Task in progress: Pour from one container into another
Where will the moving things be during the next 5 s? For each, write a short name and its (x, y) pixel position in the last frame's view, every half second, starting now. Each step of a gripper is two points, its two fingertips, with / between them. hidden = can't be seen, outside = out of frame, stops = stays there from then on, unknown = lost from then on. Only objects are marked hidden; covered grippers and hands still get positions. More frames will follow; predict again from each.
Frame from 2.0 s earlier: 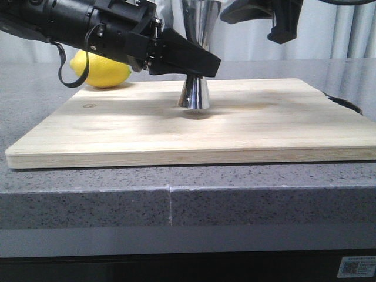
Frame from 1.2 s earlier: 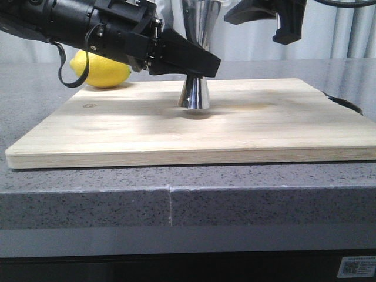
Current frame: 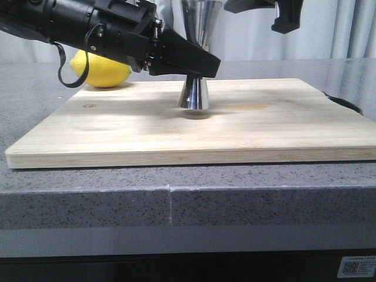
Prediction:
robot's right gripper: (228, 8)/outside (228, 8)/outside (226, 8)/outside (226, 9)/outside (225, 8)/outside (226, 8)/outside (226, 8)/outside (227, 8)/outside (228, 7)/outside (226, 3)/outside outside

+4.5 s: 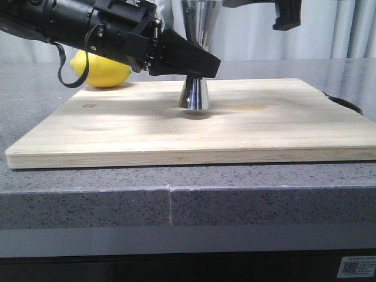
small clear glass beaker: hidden hidden hidden hidden hidden (289, 50) (283, 66) (279, 65) (278, 69) (278, 69) (277, 72)
robot's right gripper: (226, 3)/outside outside outside (266, 7)/outside (276, 32)/(298, 24) (264, 70)/(284, 65) (260, 78)/(280, 72) (258, 82)/(277, 76) stops

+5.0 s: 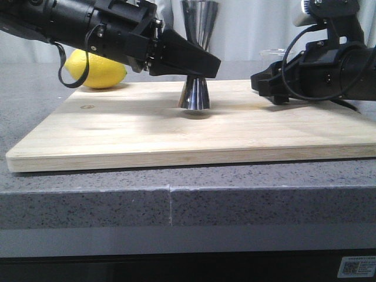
steel double-cone jigger: (197, 53) (197, 53) (197, 53) (197, 53) (197, 53) (192, 52) (183, 51) (174, 51) (165, 50) (157, 43) (149, 38)
robot's left gripper: (218, 68)/(218, 69) (218, 68)/(218, 69) (218, 68)/(218, 69) (218, 68)/(218, 69) (218, 68)/(218, 69) (216, 68)/(217, 69) (191, 64)/(191, 65) (180, 63)/(180, 64) (180, 63)/(180, 64) (181, 58)/(181, 59) (169, 48)/(170, 49)
robot's right gripper: (255, 82)/(277, 76) (255, 83)/(279, 76) (266, 75)/(291, 67) (279, 67)/(306, 59) (302, 26)/(333, 16) outside outside outside outside stops

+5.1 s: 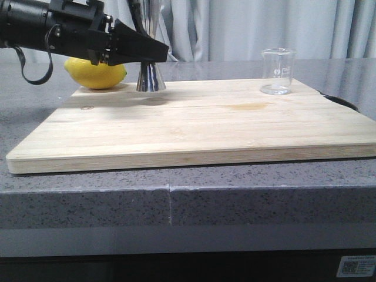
steel double-cone jigger: (148, 41) (155, 44) (155, 39) (145, 25) (127, 19) (115, 24) (118, 32) (126, 39) (134, 47) stops
robot's left gripper: (169, 52)/(170, 52) (177, 57)/(177, 58) (177, 51)/(177, 51) (174, 45)/(174, 45) (145, 21)/(145, 20) (135, 31)/(135, 31) (145, 36)/(144, 37) (155, 58)/(155, 59) stops

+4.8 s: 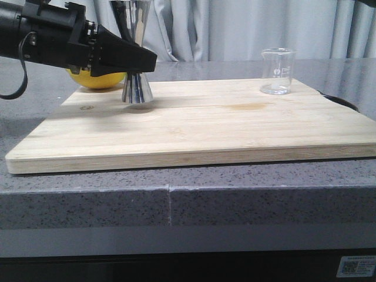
steel double-cone jigger: (133, 50) (134, 47) (135, 50) (137, 60) stops
robot's left gripper: (154, 59)/(155, 60) (154, 56)/(155, 58) (155, 58)/(156, 60) (158, 67)/(159, 68) stops

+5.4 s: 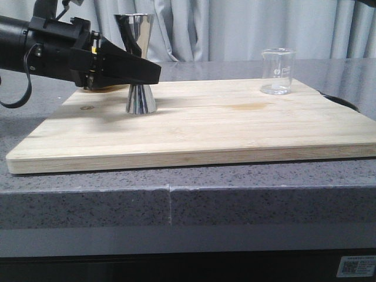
robot's left gripper: (156, 73)/(158, 74) (142, 71)/(143, 72) (140, 70)/(141, 70) (139, 69)/(139, 68) (137, 65)/(137, 65) (114, 56)/(113, 54) (99, 35)/(97, 32) outside outside outside outside

